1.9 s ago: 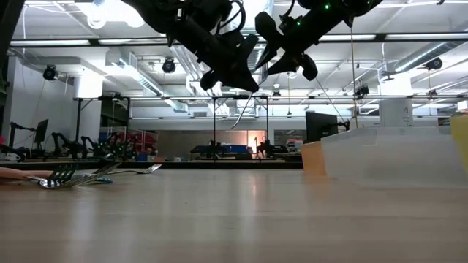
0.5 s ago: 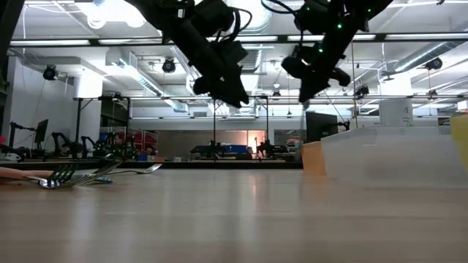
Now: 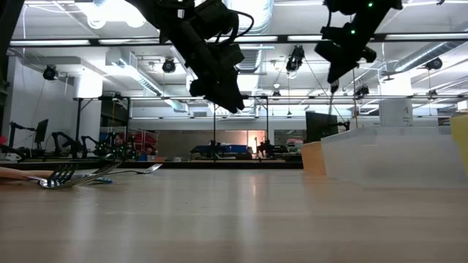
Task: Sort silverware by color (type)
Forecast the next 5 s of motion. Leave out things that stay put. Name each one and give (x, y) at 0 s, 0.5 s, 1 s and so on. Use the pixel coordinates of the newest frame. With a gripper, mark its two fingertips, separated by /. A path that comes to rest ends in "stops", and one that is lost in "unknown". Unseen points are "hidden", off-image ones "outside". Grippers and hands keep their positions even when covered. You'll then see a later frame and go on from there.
silver fork: (331, 108) (358, 126) (357, 130) (359, 128) (362, 127) (365, 126) hidden hidden hidden hidden hidden
silver fork: (123, 172) (123, 172) (123, 172) (123, 172) (123, 172) (123, 172) (123, 172) (123, 172) (123, 172) (128, 170) (141, 162)
robot's left gripper: (236, 111)/(242, 108) (229, 116)/(235, 113) (224, 119)/(230, 117) (224, 119)/(230, 117) (225, 119)/(231, 116) (223, 120)/(229, 117) (180, 144)/(183, 145) (143, 155)/(147, 159) (124, 161)/(129, 164) (125, 175)/(130, 178) (130, 178)/(131, 179)
robot's right gripper: (328, 87)/(328, 87) (352, 110)/(352, 110) (351, 116)/(351, 116) (360, 109)/(360, 109) (364, 101)/(364, 101) (360, 111)/(359, 110) (354, 89)/(356, 87) (344, 76)/(346, 75) stops

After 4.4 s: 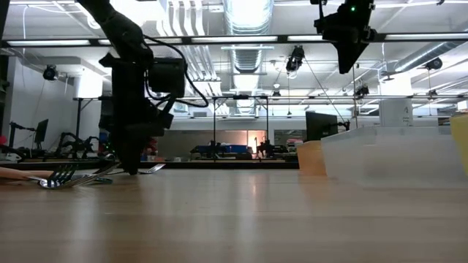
silver fork: (125, 172) (139, 163) (152, 155) (189, 126) (230, 92) (264, 66) (266, 70) (268, 74) (307, 83) (358, 97) (358, 111)
robot's left gripper: (127, 174)/(132, 176) (129, 178)/(131, 179) (155, 161)/(156, 161) (226, 93)/(227, 92) (263, 59)/(263, 59) (268, 57)/(268, 57) (267, 58)/(267, 58) (263, 62)/(263, 62) (252, 80)/(258, 76) (250, 91)/(256, 85) (243, 65)/(248, 58)
robot's right gripper: (343, 77)/(345, 76) (343, 77)/(345, 76) (343, 75)/(345, 75) (310, 60)/(312, 63) (284, 39)/(285, 44) (272, 38)/(277, 49) (265, 52)/(272, 62) (269, 57)/(269, 57) (303, 66)/(304, 66) (344, 90)/(344, 90) (346, 112)/(346, 112)

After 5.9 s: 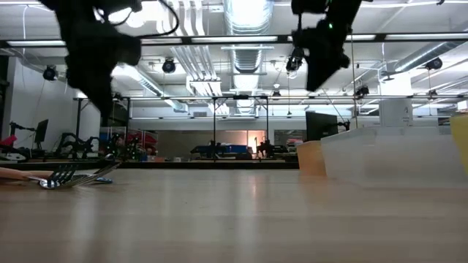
silver fork: (67, 175) (67, 175) (67, 175) (93, 169) (118, 164) (143, 158) (234, 88) (254, 69) (256, 60) (261, 52) (262, 49)
robot's left gripper: (107, 115)/(109, 110) (61, 150)/(53, 148) (74, 166)/(66, 169) (76, 183)/(70, 186) (103, 182)/(103, 182) (170, 150)/(170, 150) (244, 76)/(244, 76) (266, 44)/(266, 44) (258, 48)/(258, 48) (263, 34)/(263, 34) (262, 37)/(262, 37)
robot's right gripper: (309, 92)/(314, 94) (294, 57)/(294, 63) (300, 51)/(299, 57) (304, 54)/(303, 59) (304, 54)/(303, 59) (309, 53)/(310, 56) (300, 79)/(303, 84) (272, 65)/(277, 72) (271, 62)/(277, 69) (269, 71)/(276, 76) (266, 67)/(272, 72)

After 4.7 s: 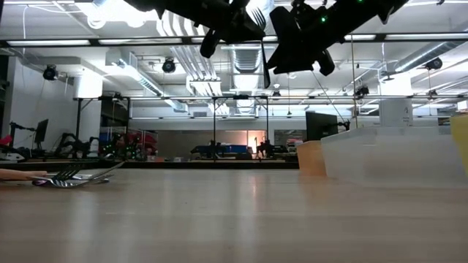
silver fork: (263, 48) (261, 49) (262, 47) (266, 41) (268, 41) (308, 72) (348, 102) (371, 121) hidden hidden hidden
robot's left gripper: (263, 34)/(263, 34) (260, 39)/(260, 39) (261, 33)/(261, 33) (265, 26)/(265, 26) (265, 25)/(265, 25) (262, 36)/(267, 31) (257, 63)/(264, 53) (261, 51)/(268, 38) (239, 77)/(247, 64) (105, 124)/(102, 122) (40, 152)/(25, 149)
robot's right gripper: (267, 69)/(274, 73) (267, 67)/(273, 71) (266, 65)/(271, 69) (264, 63)/(269, 68) (266, 64)/(266, 64) (269, 68)/(269, 68) (349, 105)/(349, 105) (383, 138)/(383, 138) (377, 142)/(377, 141) (365, 137)/(366, 135) (336, 120)/(339, 120)

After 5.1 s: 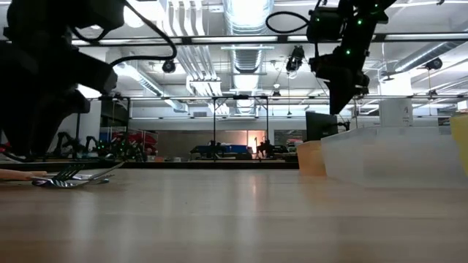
fork with peach handle: (41, 176) (39, 176) (36, 177) (44, 164) (112, 102) (180, 79) (206, 70) (216, 64) (230, 72) (239, 70) (282, 68)
silver fork: (83, 179) (83, 180) (83, 181) (94, 177) stops
robot's left gripper: (36, 156)/(22, 155) (40, 167)/(27, 166) (21, 192)/(6, 192) (23, 182)/(21, 182) (103, 109)/(101, 108) (194, 74)/(195, 74) (214, 66)/(216, 65) (221, 62)/(223, 61) (235, 67)/(237, 66) (245, 65)/(247, 64) (244, 64)/(249, 63)
robot's right gripper: (333, 116)/(336, 117) (330, 113)/(332, 113) (330, 113)/(332, 113) (330, 113)/(332, 113) (325, 111)/(327, 112) (262, 67)/(263, 72) (247, 35)/(249, 41) (247, 37)/(251, 49) (248, 39)/(252, 48) (250, 45)/(252, 48) (252, 47)/(252, 47)

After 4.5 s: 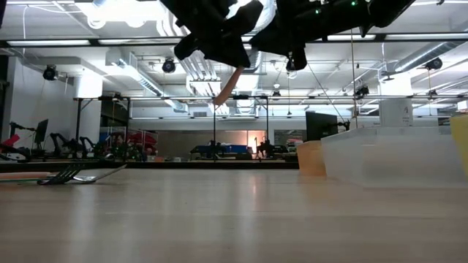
fork with peach handle: (239, 70) (282, 68) (325, 66) (360, 64) hidden hidden hidden hidden hidden hidden hidden
robot's left gripper: (245, 65)/(247, 64) (244, 64)/(249, 63) (236, 72)/(248, 69) (222, 86)/(234, 84) (215, 88)/(226, 87) (210, 82)/(220, 81) (199, 67)/(209, 65) (195, 65)/(205, 64) (193, 66)/(203, 66) (114, 108)/(117, 109) (23, 140)/(18, 146)
robot's right gripper: (250, 45)/(252, 48) (252, 47)/(252, 47) (271, 71)/(271, 71) (332, 36)/(332, 37) outside outside outside outside outside (443, 39)/(439, 42) (394, 48)/(391, 50)

